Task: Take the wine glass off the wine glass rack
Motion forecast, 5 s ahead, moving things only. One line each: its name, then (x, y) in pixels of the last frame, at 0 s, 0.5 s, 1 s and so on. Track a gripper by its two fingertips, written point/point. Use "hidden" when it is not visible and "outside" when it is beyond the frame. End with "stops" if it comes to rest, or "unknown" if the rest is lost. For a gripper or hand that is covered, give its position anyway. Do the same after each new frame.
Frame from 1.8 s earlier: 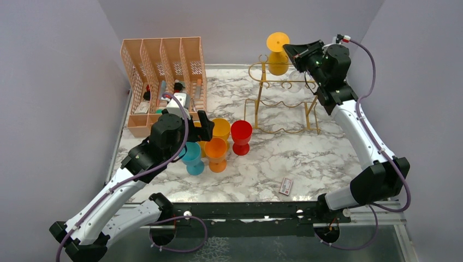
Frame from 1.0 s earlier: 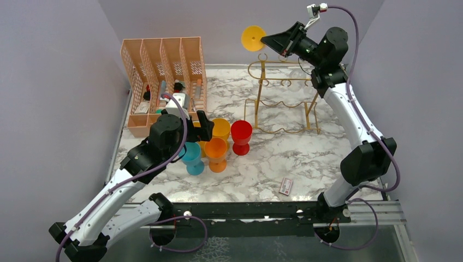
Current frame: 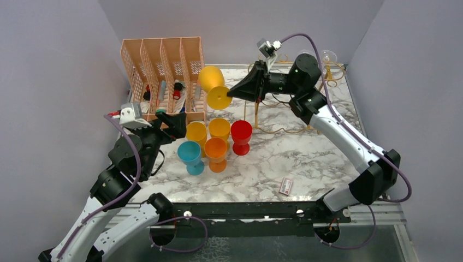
yellow wine glass: (214, 85) (231, 116) (236, 115) (242, 114) (243, 114) (241, 115) (239, 116) (242, 128) (245, 144) (246, 152) (245, 155)
robot's left gripper: (163, 118)/(185, 113) (184, 106)/(206, 107) (227, 113)/(239, 124) (237, 121)/(244, 128) (241, 124)/(242, 124) (241, 125)/(241, 125) (241, 126)/(241, 126) (238, 120)/(247, 132) (235, 114)/(247, 127) (244, 130)/(254, 140) (246, 148)/(248, 152)
robot's right gripper: (228, 92)/(228, 92) (247, 126)/(247, 126) (255, 123)/(255, 122) (255, 123)/(255, 123) (254, 125)/(254, 125) (250, 133)/(251, 129) (247, 136)/(247, 136) (253, 157)/(253, 157) (259, 171)/(259, 170) (262, 179)/(261, 179) (261, 180)/(261, 179)

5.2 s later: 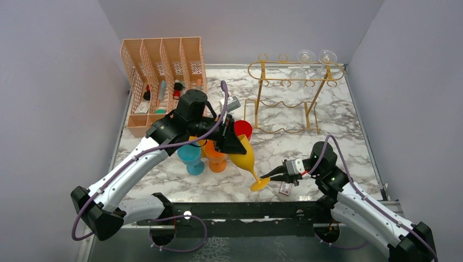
robot's left gripper: (246, 150)/(247, 152) (247, 149)/(247, 150) (245, 146)/(246, 146) (259, 162)/(260, 162) (259, 163)/(260, 164) (250, 164)/(251, 165) (251, 163)/(251, 163) (248, 161)/(250, 165) (249, 153)/(254, 160) (232, 123)/(249, 137) (197, 109)/(219, 113)
robot's right gripper: (261, 178)/(261, 178) (261, 175)/(260, 172) (263, 177)/(262, 163) (273, 160)/(280, 145) (291, 135)/(304, 133) (288, 136)/(301, 136) (289, 137)/(301, 136) (289, 137)/(301, 136) (287, 137)/(302, 136) (284, 135)/(299, 127) (284, 110)/(301, 100)

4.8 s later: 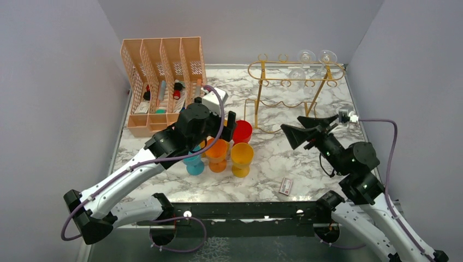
robot's left gripper: (216, 114)/(236, 123) (192, 110)/(215, 112) (187, 109)/(210, 110) (183, 110)/(206, 110) (183, 112)/(206, 112) stops
robot's right gripper: (282, 124)/(297, 117) (286, 83)/(310, 78) (320, 51)/(344, 55) (324, 53)/(337, 59) (317, 54)/(324, 60) (307, 56)/(314, 62) (310, 59)/(313, 63) (310, 60)/(311, 63) stops

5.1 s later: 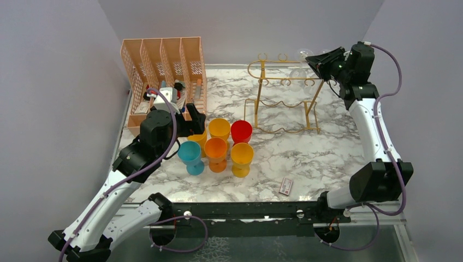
clear wine glass: (301, 68) (304, 69) (302, 66) (302, 61) (301, 57) (298, 52) (288, 52) (282, 61) (282, 94) (283, 127) (283, 138)
robot's left gripper: (181, 116)/(204, 115) (181, 116)/(204, 115) (182, 116)/(204, 115) (182, 116)/(204, 115) (182, 116)/(204, 115) (183, 116)/(205, 115) (187, 115)/(209, 116) (195, 113)/(216, 116) (201, 115)/(220, 119) (212, 126)/(226, 134) (243, 139)/(251, 150)
robot's right gripper: (308, 58)/(309, 61) (309, 60)/(309, 60) (309, 58)/(309, 58) (310, 54)/(310, 55) (311, 49)/(311, 49) (306, 40)/(306, 40) (295, 44)/(295, 44) (293, 65)/(293, 65) (299, 108)/(299, 108) (300, 149)/(300, 149) (293, 147)/(293, 147)

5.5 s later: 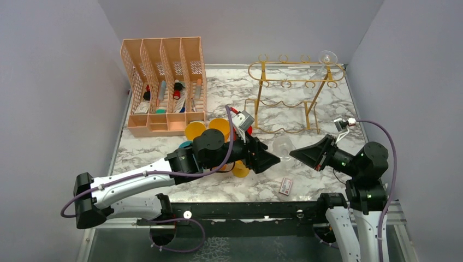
clear wine glass: (283, 148) (280, 149) (279, 145) (279, 145) (278, 147) (276, 152) (274, 154) (274, 155) (272, 155) (269, 155) (266, 156)
robot's left gripper: (269, 148)/(280, 159) (281, 150)/(286, 156) (285, 152)/(285, 152) (291, 152)/(291, 152) (290, 140)/(297, 153) (265, 117)/(276, 129) (264, 119)/(273, 130) (272, 135)/(273, 143) (269, 138)/(269, 141) (267, 138)/(266, 143) (256, 152)/(256, 152)
robot's right gripper: (291, 151)/(291, 151) (289, 154)/(289, 154) (289, 155)/(290, 153) (288, 156)/(288, 156) (287, 162)/(287, 161) (288, 178)/(288, 177) (288, 182)/(288, 181) (288, 182)/(288, 181) (288, 183)/(288, 182) (288, 181)/(288, 180) (288, 176)/(288, 176)

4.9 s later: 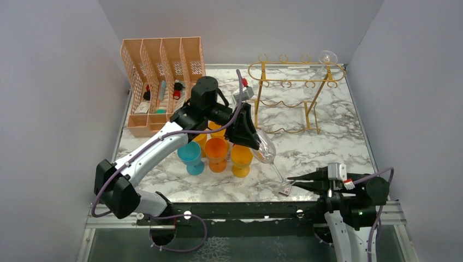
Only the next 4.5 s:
clear wine glass: (268, 156) (264, 153) (258, 155) (245, 166) (228, 174) (212, 171) (209, 170) (212, 172) (215, 174) (216, 174)
robot's left gripper: (262, 145)/(260, 148) (255, 151)/(255, 151) (248, 155)/(248, 156) (239, 166)/(239, 167) (222, 175)/(223, 176) (212, 176)/(213, 176) (207, 173)/(208, 174) (218, 182)/(219, 183) (215, 178)/(216, 179) (214, 175)/(215, 176)
robot's right gripper: (288, 178)/(288, 178) (287, 174)/(288, 166) (289, 173)/(294, 157) (295, 164)/(303, 149) (300, 147)/(312, 138) (304, 139)/(317, 135) stops

